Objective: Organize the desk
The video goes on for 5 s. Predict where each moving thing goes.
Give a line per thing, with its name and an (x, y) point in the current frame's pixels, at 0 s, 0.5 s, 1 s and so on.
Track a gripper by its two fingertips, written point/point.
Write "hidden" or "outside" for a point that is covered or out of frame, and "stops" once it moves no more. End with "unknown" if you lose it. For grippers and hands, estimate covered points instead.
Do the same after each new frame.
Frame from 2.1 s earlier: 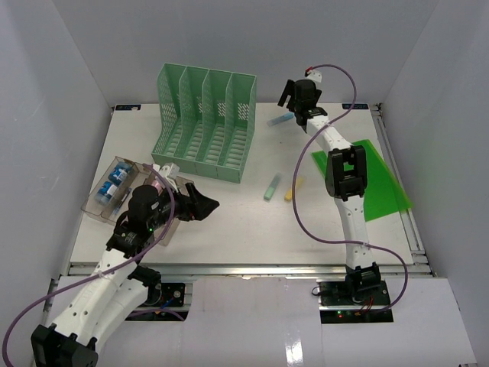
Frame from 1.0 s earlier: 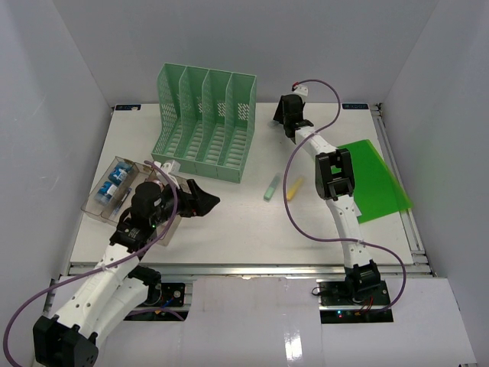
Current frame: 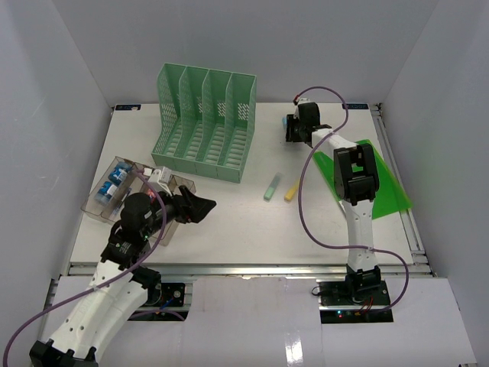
blue highlighter: (287, 127) (287, 128) (293, 140) (278, 172) (268, 184) (260, 193) (254, 199) hidden (164, 206) stops
robot's left gripper: (198, 200)/(215, 202) (199, 204)/(214, 206) (219, 204)/(230, 201) (253, 193)/(263, 189) (266, 185)/(274, 182) (269, 188)/(271, 186) (205, 182)/(212, 182) (156, 192)/(162, 193) (153, 193)/(176, 199) (168, 185)/(194, 187) (185, 199)/(205, 202)
robot's right gripper: (286, 137)/(295, 137) (286, 139)/(291, 138) (298, 153)/(302, 152) (287, 188)/(290, 185) (278, 197)/(281, 193) (274, 208)/(280, 189) (285, 206)/(290, 183) (287, 205)/(294, 183) (291, 226)/(289, 200) (296, 203)/(282, 184) (298, 199)/(286, 187)

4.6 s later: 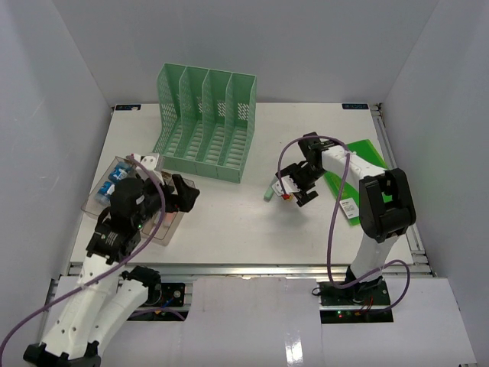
robot's left gripper: (174, 187)/(198, 190) (184, 199)/(203, 202) (175, 196)/(194, 198) (164, 190)/(180, 196) (161, 195)/(176, 202) (161, 195)/(177, 203) (200, 189)/(211, 195) (258, 185)/(278, 189) (263, 180)/(280, 187) (265, 188)/(271, 191) (214, 180)/(221, 183)
robot's right gripper: (297, 201)/(284, 183) (297, 198)/(288, 189) (291, 206)/(286, 201) (194, 206)/(189, 201) (172, 211)/(165, 204) (184, 215)/(172, 201) (262, 196)/(264, 179) (324, 175)/(344, 163) stops

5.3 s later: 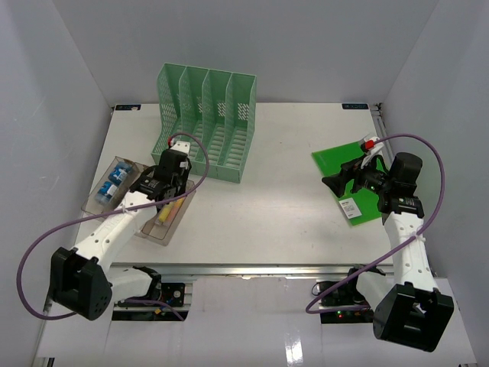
green plastic folder: (361, 180) (361, 180) (361, 180) (362, 180) (366, 180) (362, 182) (357, 184) (357, 184) (357, 183) (357, 184) (353, 191)
robot's left gripper: (173, 186)/(181, 187) (165, 197)/(177, 200) (178, 186)/(203, 188) (198, 199)/(215, 199) (209, 202)/(221, 197) (245, 201)/(257, 196) (289, 185)/(302, 178) (282, 190)/(297, 183) (281, 189)/(296, 183) (291, 188)/(305, 179) (308, 186)/(321, 174)
robot's right gripper: (323, 178)/(341, 165) (324, 179)/(342, 166) (327, 180)/(349, 171) (327, 192)/(350, 182) (338, 187)/(340, 186) (332, 186)/(332, 186) (324, 190)/(325, 189) (322, 207)/(342, 195) (329, 197)/(336, 193) (331, 200)/(334, 198) (327, 208)/(329, 206)

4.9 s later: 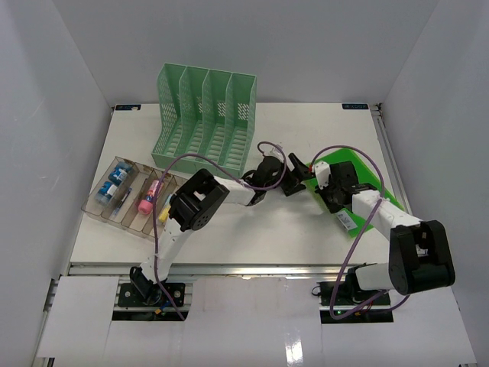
green plastic folder: (354, 191) (351, 193) (342, 196) (313, 178) (247, 131) (221, 90) (229, 101) (232, 103) (229, 102) (227, 96) (231, 96)
robot's left gripper: (305, 186)/(318, 174) (312, 184)/(319, 177) (314, 182)/(314, 182) (290, 165)/(290, 165) (230, 135)/(230, 135) (208, 95)/(208, 95) (221, 97)/(221, 97) (221, 100)/(221, 100) (220, 103)/(220, 103) (217, 102)/(217, 102) (222, 101)/(222, 101)
robot's right gripper: (328, 207)/(330, 205) (323, 208)/(325, 206) (318, 217)/(333, 201) (339, 179)/(361, 162) (329, 185)/(349, 172) (328, 187)/(349, 173) stops

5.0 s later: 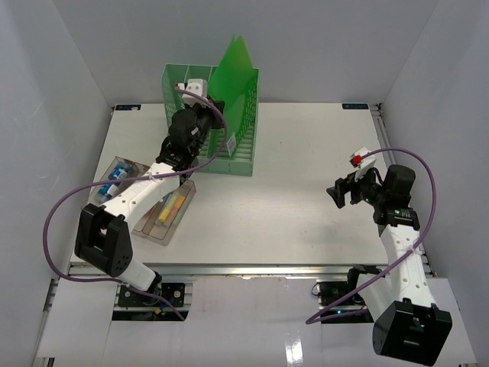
green plastic folder: (231, 96) (233, 96) (237, 93) (242, 93) (242, 92) (239, 91) (242, 87) (245, 89) (247, 92) stops
green file rack: (211, 121) (211, 121) (214, 119) (215, 119) (216, 119) (218, 119) (219, 119) (219, 118) stops
robot's left gripper: (223, 101)/(223, 101) (226, 104)/(226, 104) (231, 101)/(231, 101) (235, 101)/(235, 101) (237, 102)/(237, 102) (233, 103)/(233, 103) (236, 95)/(236, 95) (240, 100)/(240, 100) (244, 98)/(244, 98) (245, 97)/(245, 97) (247, 101)/(247, 101)

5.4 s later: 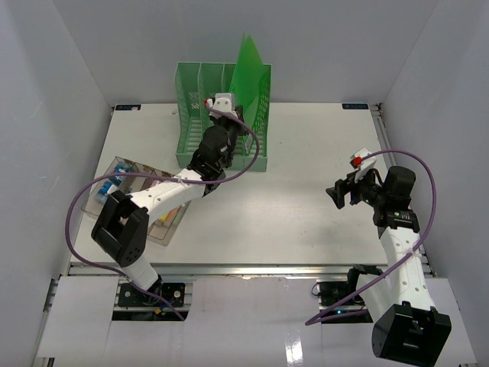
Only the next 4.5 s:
green plastic folder: (248, 93) (250, 96) (255, 99) (259, 101) (258, 100) (252, 101) (246, 103) (241, 88) (239, 73) (240, 59)
robot's left gripper: (241, 107)/(241, 107) (242, 111)/(242, 111) (250, 111)/(250, 111) (254, 111)/(254, 111) (253, 109)/(253, 109) (242, 112)/(242, 112) (235, 115)/(235, 115) (230, 97)/(230, 97) (207, 74)/(207, 74) (215, 64)/(215, 64)

